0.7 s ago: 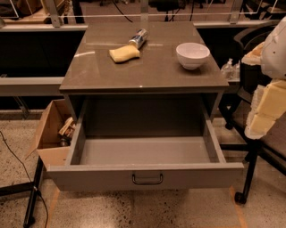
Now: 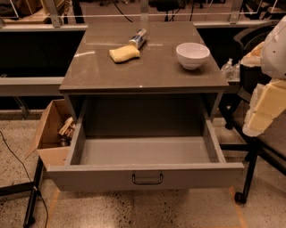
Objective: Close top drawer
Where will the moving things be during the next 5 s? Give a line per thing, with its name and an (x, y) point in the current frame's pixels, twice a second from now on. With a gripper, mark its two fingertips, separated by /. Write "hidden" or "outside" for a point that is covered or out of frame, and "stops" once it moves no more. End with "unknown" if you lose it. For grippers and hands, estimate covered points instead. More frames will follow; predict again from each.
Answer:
grey drawer with black handle: (145, 145) (145, 145) (145, 145) (145, 145) (145, 145) (145, 145) (145, 145) (145, 145) (145, 143) (145, 136) (145, 129)
robot gripper: (249, 133)/(242, 62) (242, 143)/(238, 96) (235, 153)/(235, 130) (229, 160)/(231, 154) (224, 170)/(226, 163) (209, 187)/(210, 182) (202, 192)/(203, 187) (202, 186)/(203, 181) (207, 174)/(208, 169) (202, 163)/(203, 158) (192, 156)/(193, 151)

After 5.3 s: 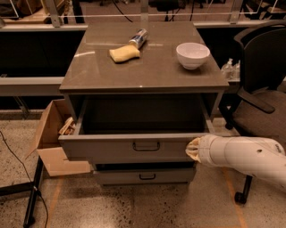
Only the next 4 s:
grey drawer with black handle: (145, 125) (145, 120) (145, 116) (145, 113) (145, 111) stops
robot gripper: (186, 151)/(188, 147) (188, 145)/(189, 141) (190, 139)/(191, 134) (190, 134)/(190, 129) (189, 133)/(190, 128) (189, 134)/(190, 130) (192, 133)/(193, 128) (197, 130)/(198, 125) (202, 127)/(203, 122)

